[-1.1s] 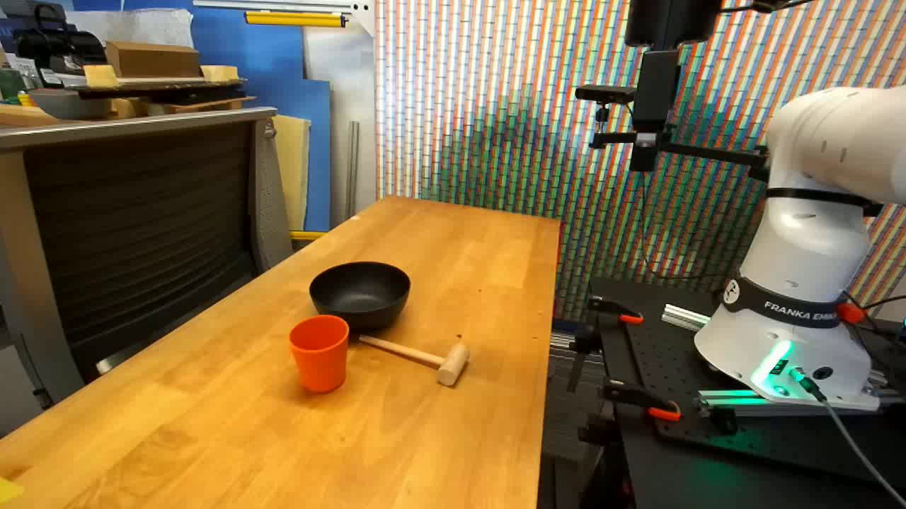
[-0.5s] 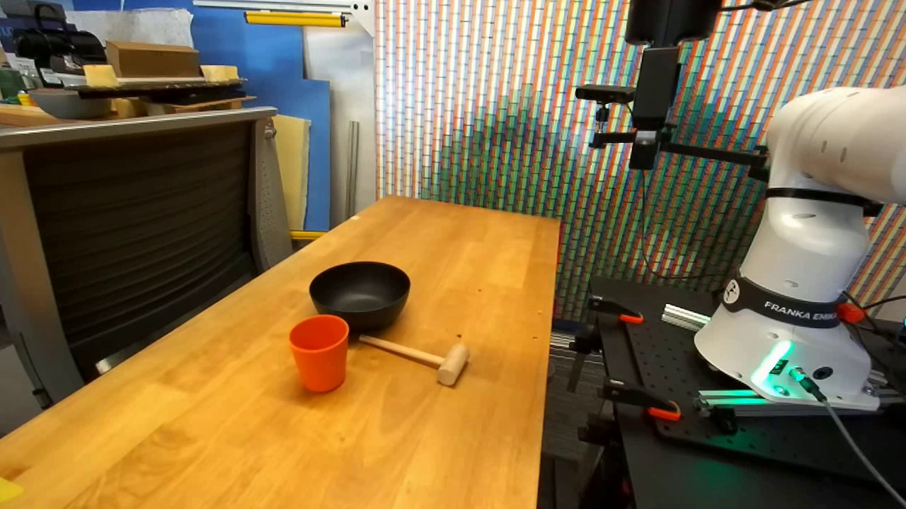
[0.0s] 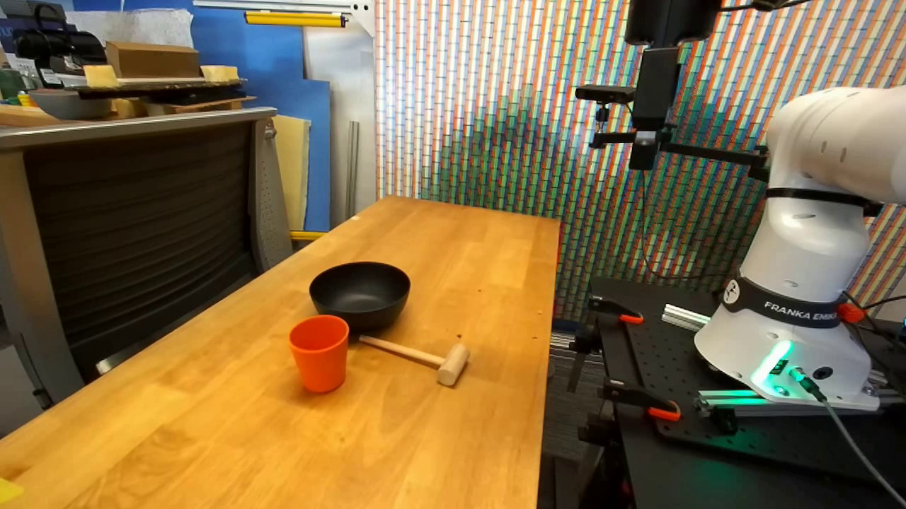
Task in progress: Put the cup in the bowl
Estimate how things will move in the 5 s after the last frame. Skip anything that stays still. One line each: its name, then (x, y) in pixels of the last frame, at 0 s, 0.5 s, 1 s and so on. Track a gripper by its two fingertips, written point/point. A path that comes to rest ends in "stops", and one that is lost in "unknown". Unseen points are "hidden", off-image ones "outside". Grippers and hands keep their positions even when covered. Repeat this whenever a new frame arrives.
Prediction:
orange plastic cup: (320, 353) (320, 353) (320, 353) (320, 353) (320, 353) (320, 353) (320, 353) (320, 353) (320, 348) (291, 305) (302, 264)
gripper: (643, 154)/(637, 169) (619, 163)/(611, 179) (528, 186)/(509, 219) (432, 217)/(403, 259) (370, 268)/(335, 315) (342, 279)/(307, 321) (332, 304)/(317, 321) (347, 321)/(338, 333) (344, 321)/(341, 324) (313, 274)/(310, 277) (328, 238)/(325, 239)

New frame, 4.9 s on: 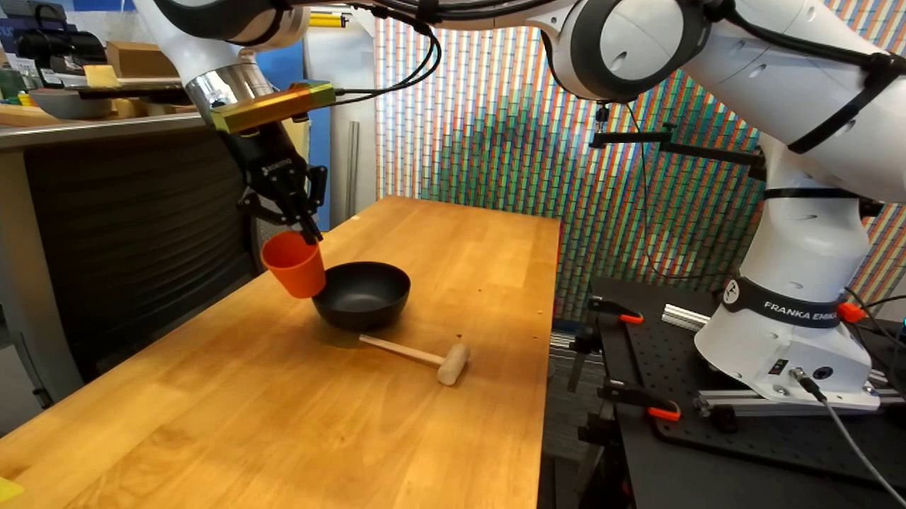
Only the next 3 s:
orange plastic cup: (294, 264) (322, 265) (334, 296) (345, 296) stops
gripper: (320, 241)/(317, 242) (343, 246)/(340, 247) (356, 279)/(350, 282) (364, 278)/(327, 292) (352, 234)/(293, 259) (382, 152)/(333, 180) (415, 104)/(370, 121)

